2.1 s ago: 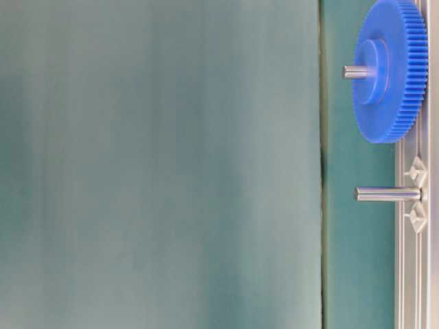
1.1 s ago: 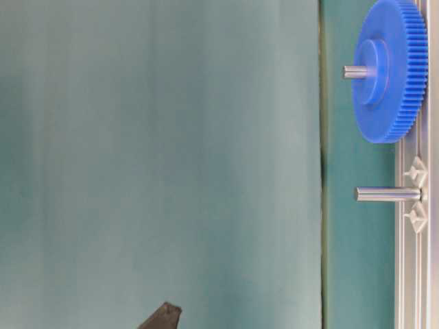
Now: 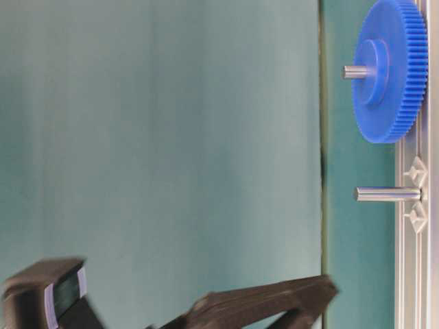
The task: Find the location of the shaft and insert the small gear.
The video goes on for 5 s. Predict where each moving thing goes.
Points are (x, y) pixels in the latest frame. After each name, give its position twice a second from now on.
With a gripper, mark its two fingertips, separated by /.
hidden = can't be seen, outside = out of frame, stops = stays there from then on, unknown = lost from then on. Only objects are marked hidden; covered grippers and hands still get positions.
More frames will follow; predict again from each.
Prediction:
robot's left gripper: (306, 284)/(307, 286) (376, 267)/(379, 269) (438, 248)/outside outside outside (436, 230)/outside outside outside outside outside outside

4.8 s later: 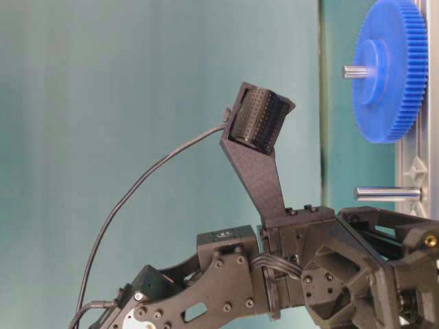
small blue gear: hidden hidden hidden hidden hidden (343, 236) (303, 219) (300, 211) (305, 191) (314, 186) (337, 188)
robot's left gripper: outside outside outside outside (393, 211)/(437, 232) (289, 216)/(308, 235) (259, 197)/(272, 214) (261, 193)/(274, 207) (269, 176)/(283, 183) (276, 174)/(291, 180) (298, 175)/(317, 181)

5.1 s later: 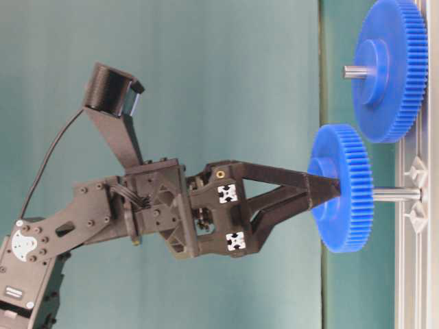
small blue gear: (342, 188) (346, 191) (350, 194) (352, 196) (352, 196) (370, 196) (394, 195) (403, 195) stops
robot's left gripper: (302, 175)/(321, 181) (317, 183)/(338, 190) (314, 185)/(334, 189) (314, 189)/(334, 193) (314, 189)/(333, 193) (320, 188)/(342, 192) (326, 205)/(352, 210) (316, 195)/(340, 197) (312, 189)/(336, 191) (284, 186)/(303, 188) (258, 184)/(272, 185)

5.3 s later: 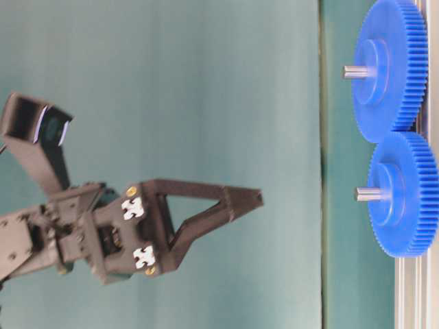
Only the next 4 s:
robot's left gripper: (239, 192)/(248, 194) (208, 193)/(211, 194) (208, 193)/(210, 194) (208, 192)/(210, 193) (208, 192)/(210, 193) (210, 192)/(213, 193) (219, 192)/(223, 193) stops

